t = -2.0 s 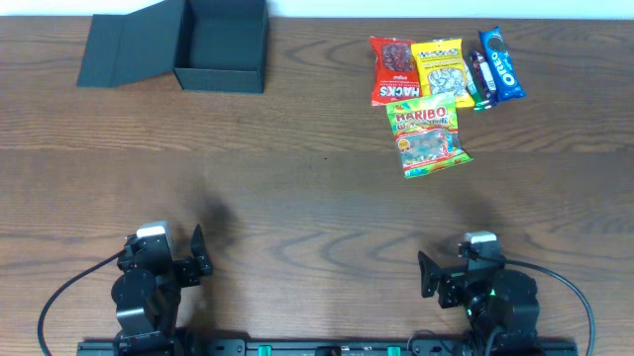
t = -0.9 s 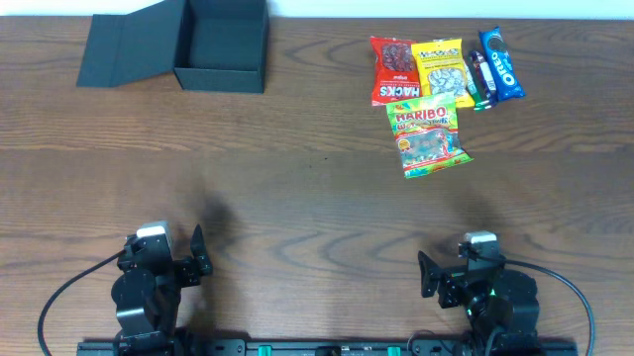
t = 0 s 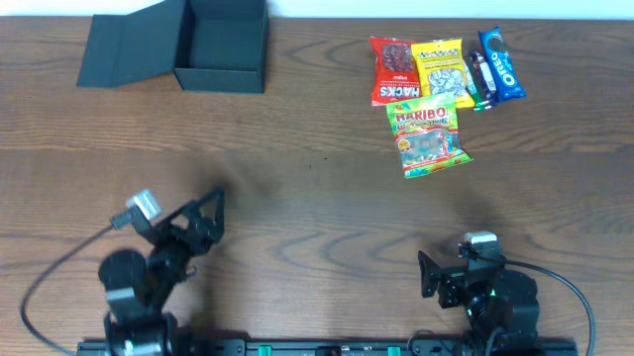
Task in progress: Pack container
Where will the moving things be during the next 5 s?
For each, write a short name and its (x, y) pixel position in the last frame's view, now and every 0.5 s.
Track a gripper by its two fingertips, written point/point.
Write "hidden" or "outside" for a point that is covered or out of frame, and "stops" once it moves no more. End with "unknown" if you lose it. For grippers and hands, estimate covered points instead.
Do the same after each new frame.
dark box with hinged lid: (180, 46) (180, 46) (181, 48) (182, 59) (184, 93) (188, 103) (193, 103) (197, 102) (217, 103) (260, 109) (295, 118)
left gripper: (217, 189)/(222, 192) (200, 65)/(208, 95) (228, 43)/(232, 72) (249, 68)/(248, 88) (246, 93)/(245, 113) (252, 73)/(251, 92) (269, 81)/(267, 101) (287, 91)/(283, 112) (310, 105)/(301, 128) (339, 127)/(319, 150) (357, 181)/(335, 201)

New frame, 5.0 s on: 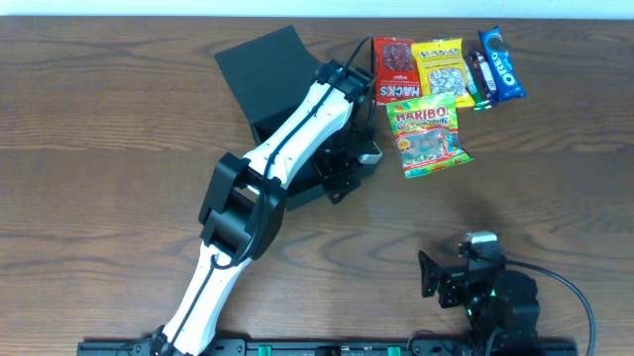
left gripper: (357, 181)/(335, 201) (342, 121)/(325, 141) (318, 128)/(299, 147) (294, 136)/(274, 153) (274, 142)/(252, 157) (266, 140)/(245, 149) (262, 138)/(240, 144) (269, 138)/(242, 142) (244, 97)/(246, 140) (245, 114)/(246, 156) (253, 105)/(252, 148)
right gripper: (419, 254)/(422, 252) (419, 254)/(422, 252) (419, 254)/(422, 252) (419, 254)/(422, 252) (419, 254)/(422, 252) (419, 254)/(422, 252) (419, 254)/(422, 252) (419, 254)/(422, 252) (419, 254)/(422, 252) (413, 247)/(429, 245) (420, 214)/(444, 203)

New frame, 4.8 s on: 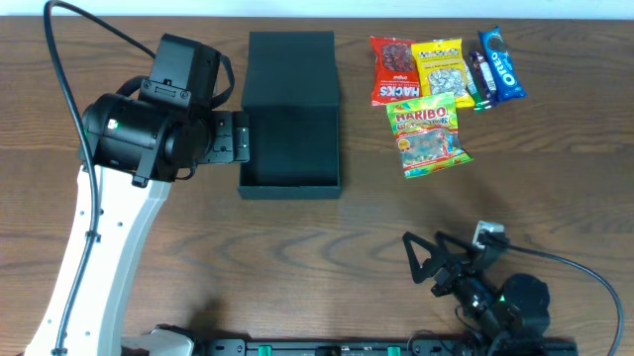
green Haribo bag: (427, 135) (427, 135) (427, 135) (427, 135) (428, 137) (415, 127) (349, 78) (323, 115) (303, 143) (304, 145) (303, 149)
left gripper: (247, 115)/(247, 158) (262, 91)/(260, 132) (268, 72)/(266, 112) (266, 63)/(263, 105) (260, 63)/(259, 104) (236, 60)/(237, 102) (182, 50)/(190, 92) stops
right gripper: (405, 235)/(439, 233) (441, 181)/(452, 159) (459, 136)/(456, 106) (441, 130)/(441, 103) (424, 147)/(428, 121) (416, 138)/(419, 120) (355, 103)/(360, 83) (319, 123)/(317, 105) (289, 136)/(286, 117) (291, 144)/(293, 119) (293, 157)/(289, 132)

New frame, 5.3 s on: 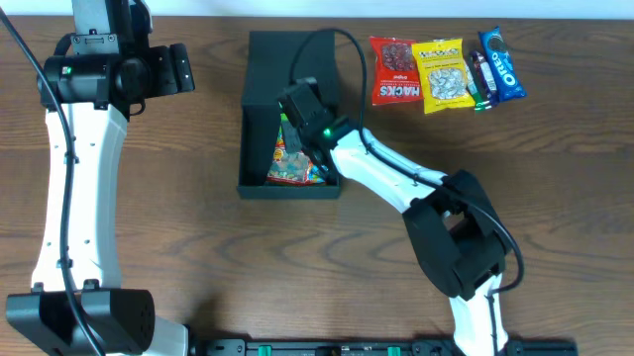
blue Oreo pack: (501, 65) (501, 65) (501, 65) (501, 65) (501, 65) (503, 62) (503, 61) (514, 48) (416, 66) (299, 123) (273, 142)
left gripper: (184, 45)/(193, 89) (184, 45)/(193, 89) (184, 45)/(193, 89) (186, 44)/(195, 86) (184, 41)/(196, 83) (183, 40)/(196, 81) (182, 39)/(196, 80) (182, 39)/(196, 80) (165, 47)/(177, 89) (145, 53)/(158, 94) (139, 54)/(152, 95)
right gripper: (290, 151)/(284, 126) (405, 77)/(404, 46) (494, 72)/(494, 39) (498, 84)/(497, 54) (494, 89)/(493, 59) (498, 94)/(497, 69) (501, 92)/(500, 75) (508, 80)/(509, 62) (408, 93)/(410, 74) (292, 141)/(301, 127) (252, 154)/(274, 152)

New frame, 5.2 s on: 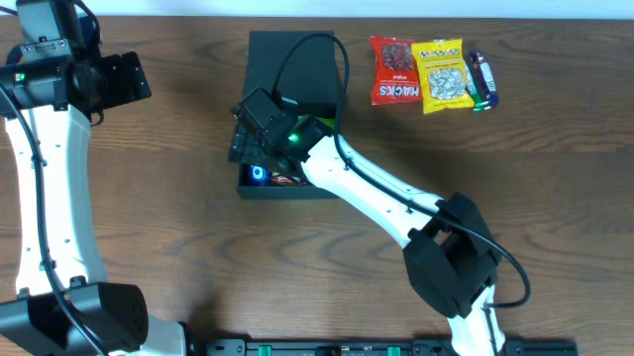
red Hacks bag: (395, 70) (395, 70) (395, 70) (395, 69) (389, 59) (361, 61) (305, 133) (299, 154) (304, 159) (307, 157) (309, 155)
right gripper: (233, 160)/(262, 164) (308, 113)/(323, 97) (375, 76)/(376, 45) (367, 96)/(366, 70) (366, 89)/(364, 68) (338, 89)/(334, 69) (293, 160)/(283, 147) (291, 182)/(280, 170) (292, 182)/(280, 170) (297, 174)/(284, 162) (304, 164)/(290, 152)

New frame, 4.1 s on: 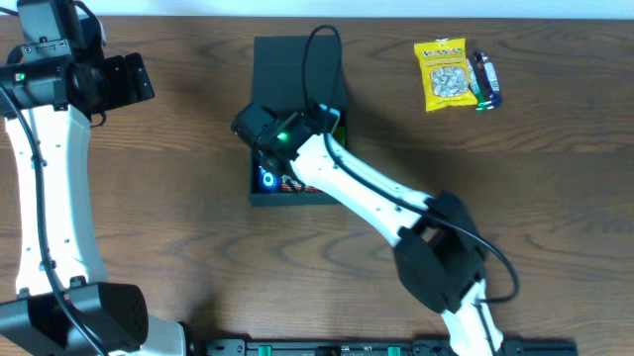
right gripper: (292, 182)/(279, 170) (299, 172)/(285, 160) (305, 162)/(292, 150) (305, 165)/(307, 157) (297, 173)/(323, 172) (292, 166)/(318, 165) (292, 164)/(318, 164) (378, 90)/(386, 61) (439, 64)/(445, 31) (440, 79)/(444, 48) (435, 86)/(438, 60)

